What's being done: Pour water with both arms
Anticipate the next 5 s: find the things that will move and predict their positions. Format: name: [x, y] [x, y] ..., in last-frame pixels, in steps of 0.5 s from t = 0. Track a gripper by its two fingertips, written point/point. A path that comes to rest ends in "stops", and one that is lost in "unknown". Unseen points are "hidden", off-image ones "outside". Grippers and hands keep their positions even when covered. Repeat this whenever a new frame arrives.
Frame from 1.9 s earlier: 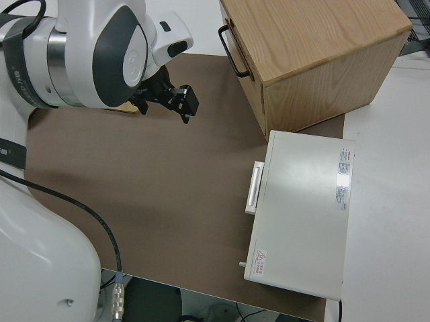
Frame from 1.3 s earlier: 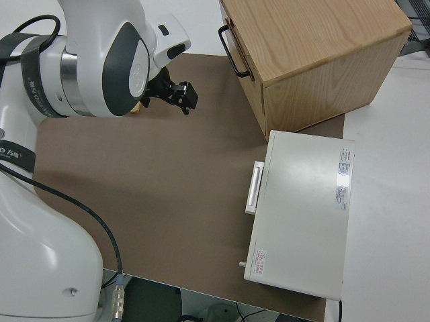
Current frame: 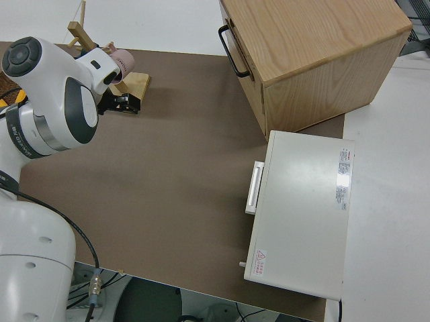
pink mug: [119, 65] [119, 65] [119, 65] [119, 65] [119, 65] [120, 64] [121, 62] [128, 59] [140, 55] [134, 78] [128, 102]
robot's right gripper: [139, 107]/[109, 109] [143, 99]/[116, 103] [132, 73]/[106, 82] [135, 65]/[110, 74] [133, 61]/[112, 69] [126, 63]/[123, 64] [128, 61]/[126, 62] [136, 54]/[134, 55] [148, 51]/[146, 52] [162, 54]/[160, 55] [156, 99]/[154, 99]

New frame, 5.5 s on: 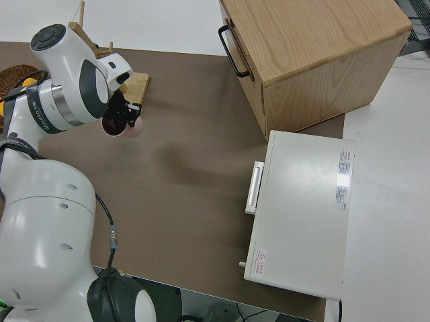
pink mug: [122, 123] [87, 135] [52, 148] stops
robot's left gripper: outside outside outside outside outside outside outside [10, 162]/outside [15, 167]/[4, 161] [17, 167]/[6, 162] [12, 170]/[1, 164]
robot's right gripper: [119, 132]/[117, 132] [74, 155]/[73, 154] [57, 158]/[55, 157] [50, 150]/[30, 134] [73, 131]/[47, 116] [145, 109]/[112, 102] [185, 108]/[148, 104] [202, 119]/[163, 116] [192, 118]/[153, 117] stops

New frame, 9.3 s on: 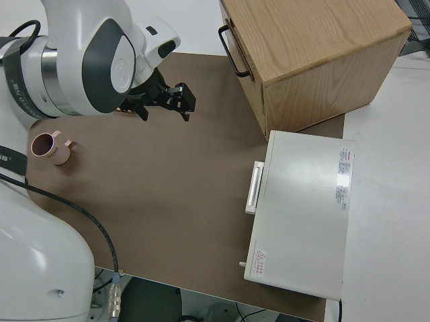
robot's left gripper: [16, 164]/[4, 159] outside outside outside outside outside outside outside outside outside outside

